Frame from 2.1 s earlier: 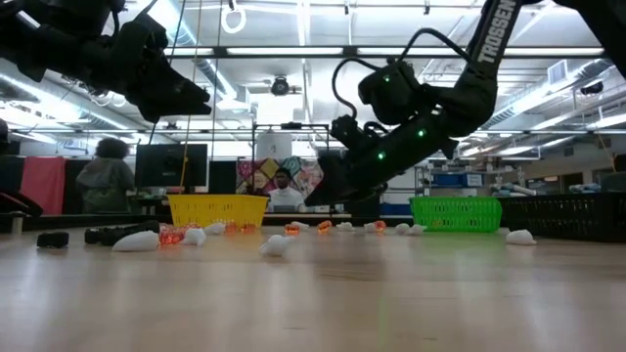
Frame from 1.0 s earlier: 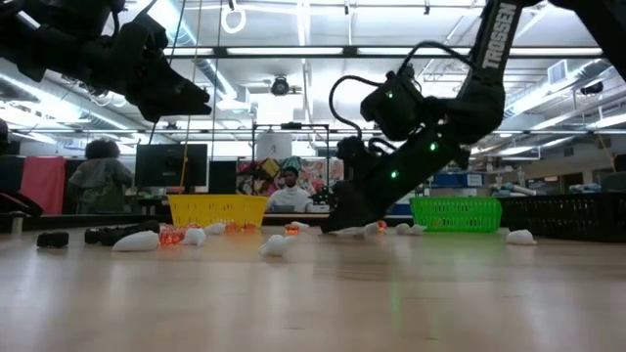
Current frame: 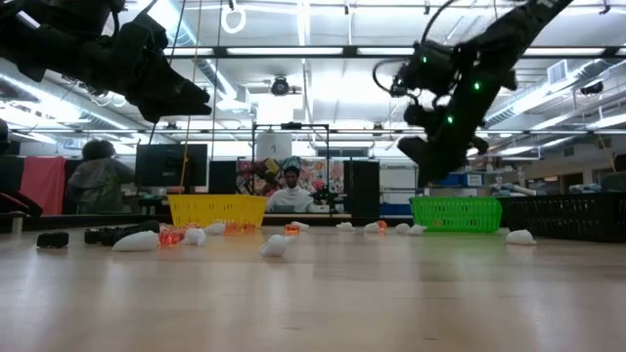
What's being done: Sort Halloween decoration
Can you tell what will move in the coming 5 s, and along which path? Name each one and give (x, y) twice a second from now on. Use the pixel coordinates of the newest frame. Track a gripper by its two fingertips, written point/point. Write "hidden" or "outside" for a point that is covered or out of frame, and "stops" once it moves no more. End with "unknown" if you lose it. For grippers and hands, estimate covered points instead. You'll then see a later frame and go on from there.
white ghost figure: (417, 230) (417, 230) (417, 230) (417, 230) (417, 230) (415, 230) (406, 222) (370, 194) hidden hidden hidden
robot's left gripper: (209, 108)/(208, 98) (209, 108)/(208, 98) (209, 108)/(208, 98) (209, 108)/(208, 98) (209, 107)/(209, 97) (209, 107)/(209, 97) (209, 107)/(209, 97) (209, 107)/(209, 97) (210, 106)/(209, 96) (209, 106)/(209, 96) (202, 127)/(197, 118)
robot's right gripper: (421, 189)/(429, 187) (418, 195)/(430, 195) (376, 169)/(386, 170) (392, 213)/(411, 210) (406, 231)/(423, 230) (403, 237)/(411, 237) (398, 226)/(401, 225) (352, 192)/(354, 191) (262, 165)/(266, 165) (226, 176)/(232, 176) (233, 152)/(242, 154)

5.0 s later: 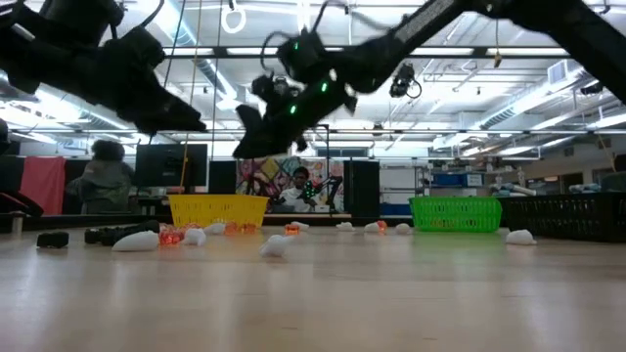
small black decoration: (53, 240) (53, 240) (53, 240) (53, 240) (53, 240) (58, 239) (96, 231) (193, 196) (290, 160) (369, 130) (377, 123)
robot's left gripper: (202, 127)/(197, 118) (168, 155)/(148, 145) (116, 209)/(81, 206) (87, 225)/(47, 224) (69, 242)/(18, 251) (63, 247)/(45, 251) (50, 235)/(50, 235) (162, 163)/(162, 163) (295, 139)/(295, 139) (367, 136)/(367, 136) (371, 133)/(371, 133)
robot's right gripper: (233, 152)/(242, 154) (271, 136)/(279, 139) (303, 159)/(313, 160) (305, 161)/(315, 162) (305, 162)/(314, 162) (305, 162)/(315, 163) (321, 143)/(330, 144) (369, 89)/(379, 91) (392, 40)/(402, 45) (400, 65)/(403, 71) (395, 118)/(396, 114)

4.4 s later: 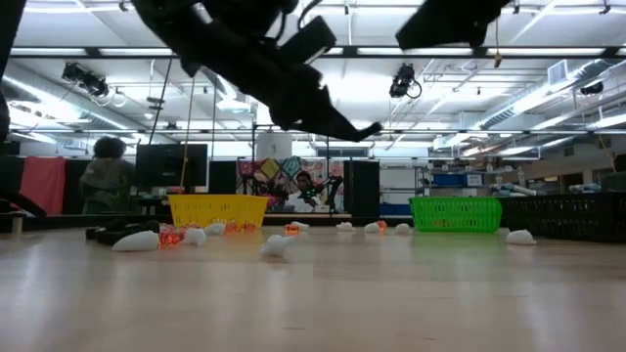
small black decoration: (368, 131) (375, 124) (383, 118) (388, 112) (389, 110) (389, 110) (390, 101) (446, 144) (525, 166) hidden hidden
robot's left gripper: (361, 136)/(361, 136) (370, 134)/(370, 134) (377, 122)/(377, 122) (380, 117)/(380, 117) (383, 112)/(383, 112) (383, 113)/(383, 113) (372, 127)/(376, 129) (363, 141)/(366, 145) (361, 144)/(364, 147) (361, 145)/(363, 148) (338, 146)/(336, 148)
robot's right gripper: (398, 47)/(402, 55) (395, 116)/(397, 113) (392, 120)/(394, 116) (391, 118)/(393, 116) (392, 118)/(392, 117) (391, 118)/(392, 117) (391, 114)/(391, 114) (453, 157)/(454, 157) (547, 171)/(550, 169) (575, 168)/(584, 163) (508, 159)/(517, 158)

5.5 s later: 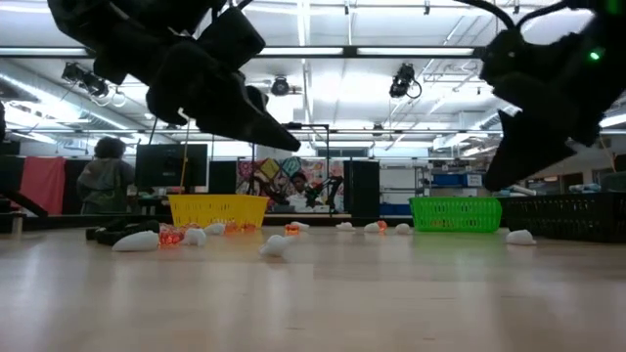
white ghost figure: (520, 238) (520, 238) hidden hidden (506, 237) (474, 226) (393, 192) (307, 154) hidden hidden hidden
robot's left gripper: (295, 144)/(289, 143) (299, 138)/(293, 137) (302, 135)/(296, 134) (302, 135)/(296, 134) (299, 140)/(293, 141) (271, 119)/(263, 116) (218, 158)/(207, 155) (192, 136)/(182, 135) (191, 148)/(185, 148) (195, 156)/(193, 157) (191, 166)/(188, 167)
robot's right gripper: (489, 188)/(498, 188) (499, 204)/(511, 200) (513, 236)/(518, 229) (505, 249)/(509, 240) (510, 253)/(510, 250) (492, 239)/(492, 235) (375, 193)/(376, 190) (294, 146)/(296, 146) (273, 115)/(276, 116) (244, 109)/(247, 110) (224, 125)/(228, 126)

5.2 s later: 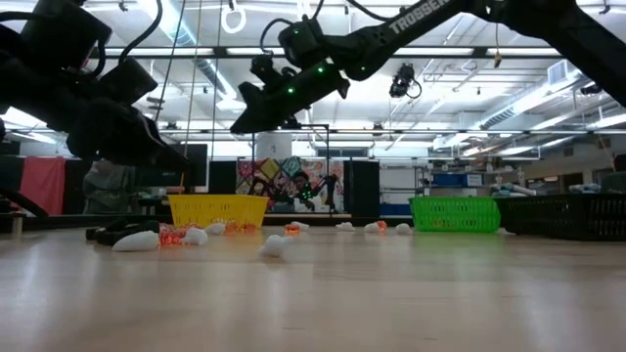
robot's left gripper: (190, 166)/(188, 168) (186, 169)/(187, 172) (186, 170)/(187, 172) (186, 169)/(187, 172) (186, 170)/(187, 172) (187, 171)/(185, 173) (201, 142)/(198, 139) (199, 148)/(195, 147) (187, 165)/(177, 166) (197, 140)/(178, 138) (153, 209)/(119, 210)
robot's right gripper: (231, 129)/(235, 130) (227, 141)/(231, 143) (233, 156)/(237, 158) (233, 155)/(240, 157) (245, 138)/(253, 141) (279, 144)/(286, 145) (323, 140)/(330, 144) (351, 134)/(357, 139) (355, 128)/(363, 133) (352, 124)/(357, 129) (351, 111)/(355, 118)

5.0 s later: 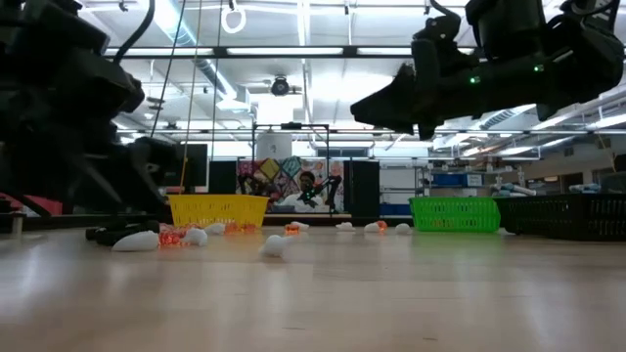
small black decoration: (112, 237) (112, 237) (114, 237) (117, 237) (125, 233) (139, 225) (183, 186) (304, 229) (330, 240) stops
robot's left gripper: (153, 209)/(119, 210) (139, 211)/(112, 212) (114, 209)/(88, 214) (120, 235)/(98, 243) (113, 237)/(112, 238) (121, 220)/(121, 220) (178, 178)/(178, 178) (284, 117)/(284, 117) (303, 141)/(303, 141) (282, 130)/(282, 130) (273, 129)/(273, 129)
robot's right gripper: (351, 111)/(355, 118) (353, 113)/(356, 120) (354, 118)/(357, 124) (354, 118)/(357, 124) (354, 118)/(357, 124) (356, 128)/(358, 135) (356, 134)/(358, 142) (382, 142)/(385, 149) (379, 169)/(378, 176) (332, 218)/(323, 218) (325, 249)/(319, 246)

